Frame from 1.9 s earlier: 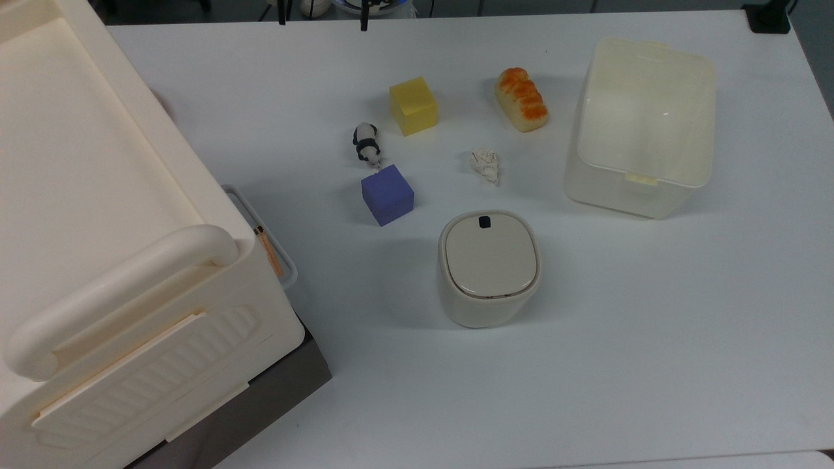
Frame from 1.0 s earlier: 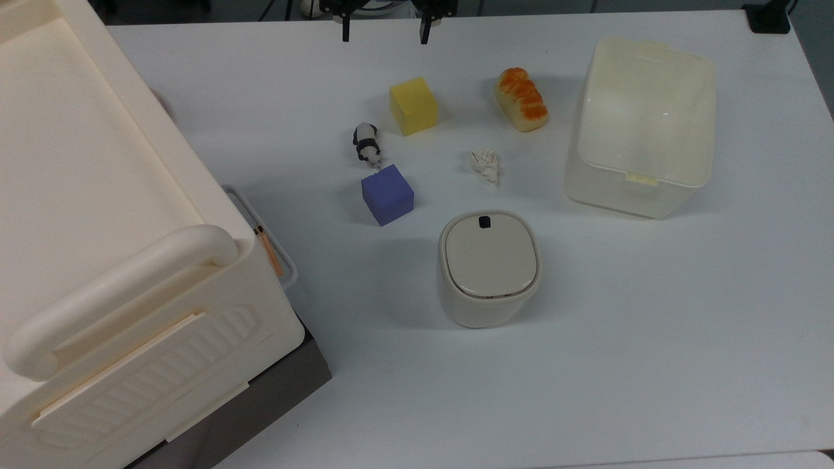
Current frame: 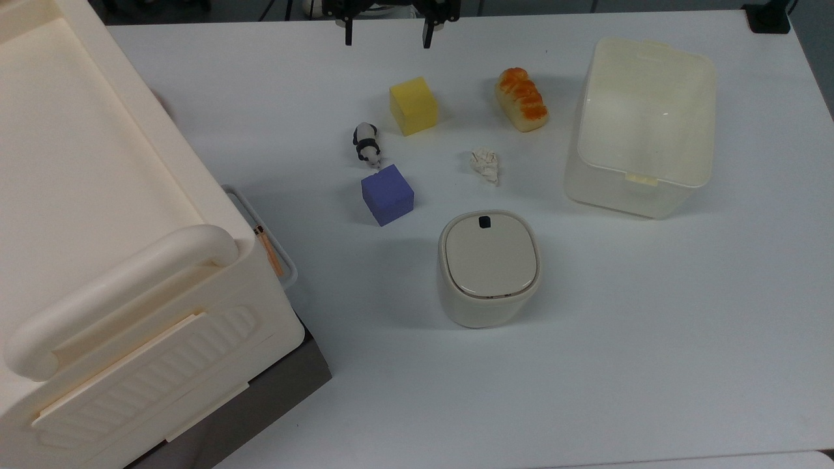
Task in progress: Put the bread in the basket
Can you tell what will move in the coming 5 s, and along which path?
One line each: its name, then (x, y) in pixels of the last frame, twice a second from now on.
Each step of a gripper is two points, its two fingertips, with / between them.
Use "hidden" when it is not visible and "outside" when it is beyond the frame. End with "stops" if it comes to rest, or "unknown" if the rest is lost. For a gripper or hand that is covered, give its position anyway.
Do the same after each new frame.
gripper: (352, 41)/(423, 44) (366, 51)/(436, 53) (366, 50)/(437, 52) (366, 50)/(437, 52) (386, 50)/(456, 49) (438, 54)/(496, 34) (475, 47)/(520, 18) (501, 36)/(540, 12) (484, 41)/(521, 20) (485, 59)/(512, 30) (496, 61)/(529, 32)

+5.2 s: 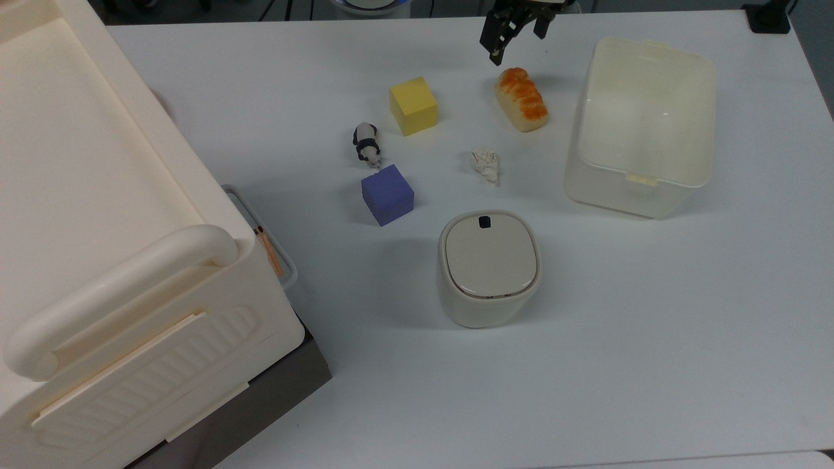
orange-topped bread roll: (523, 99) (523, 99) (523, 99) (523, 99) (523, 99) (522, 100) (520, 104) (512, 117) (492, 121) (522, 101) (575, 85)
gripper: (497, 61)/(537, 37) (499, 75)/(540, 53) (492, 94)/(530, 72) (492, 95)/(530, 72) (492, 96)/(529, 73) (492, 99)/(526, 75) (505, 94)/(514, 88) (507, 97)/(512, 94) (469, 110)/(475, 108) (499, 84)/(506, 82) (568, 61)/(574, 59)

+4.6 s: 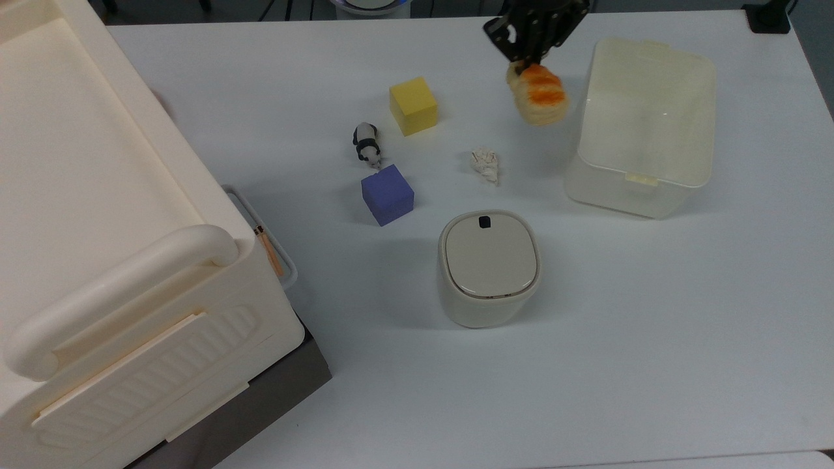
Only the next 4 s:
orange-topped bread roll: (538, 92) (590, 82) (641, 72) (640, 80) (618, 109) (624, 126) stops
gripper: (524, 74)/(531, 72) (580, 60)/(586, 57) (622, 61)/(627, 58) (632, 63)/(647, 49) (623, 66)/(660, 32) (398, 34)/(466, 27) (280, 34)/(351, 41) (265, 43)/(335, 51) (279, 46)/(350, 54)

